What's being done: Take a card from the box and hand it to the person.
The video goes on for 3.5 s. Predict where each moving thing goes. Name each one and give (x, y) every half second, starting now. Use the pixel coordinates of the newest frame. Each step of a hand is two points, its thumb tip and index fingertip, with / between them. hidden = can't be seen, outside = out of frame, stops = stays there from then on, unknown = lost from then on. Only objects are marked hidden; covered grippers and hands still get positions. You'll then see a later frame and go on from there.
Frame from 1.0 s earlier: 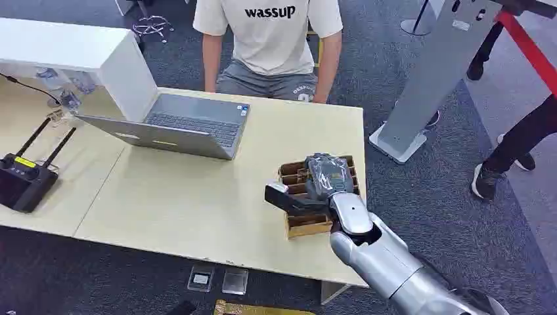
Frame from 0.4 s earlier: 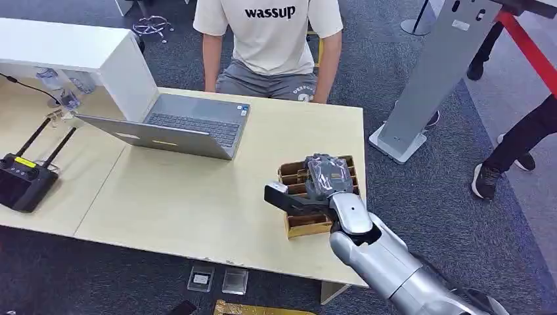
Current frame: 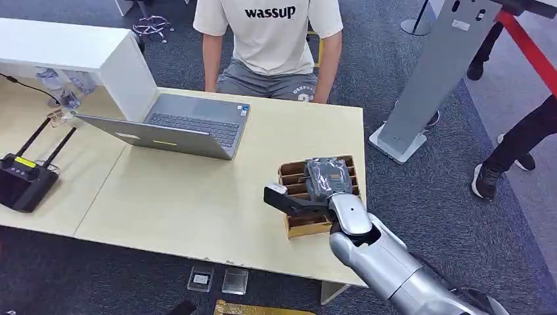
small printed card: hidden hidden hidden (319, 133) (317, 118) (309, 112) (304, 115) (302, 119)
robot hand: (309, 181)/(307, 172) (308, 180)/(306, 174) (308, 179)/(306, 173) (322, 143)/(320, 137) (326, 123)/(326, 116) (316, 120)/(318, 111) (309, 130)/(310, 110) (305, 137)/(305, 109)
human hand: outside outside outside (294, 98)/(298, 104) (305, 110)/(305, 117) (305, 105)/(304, 125) (301, 108)/(298, 125) (298, 111)/(294, 123)

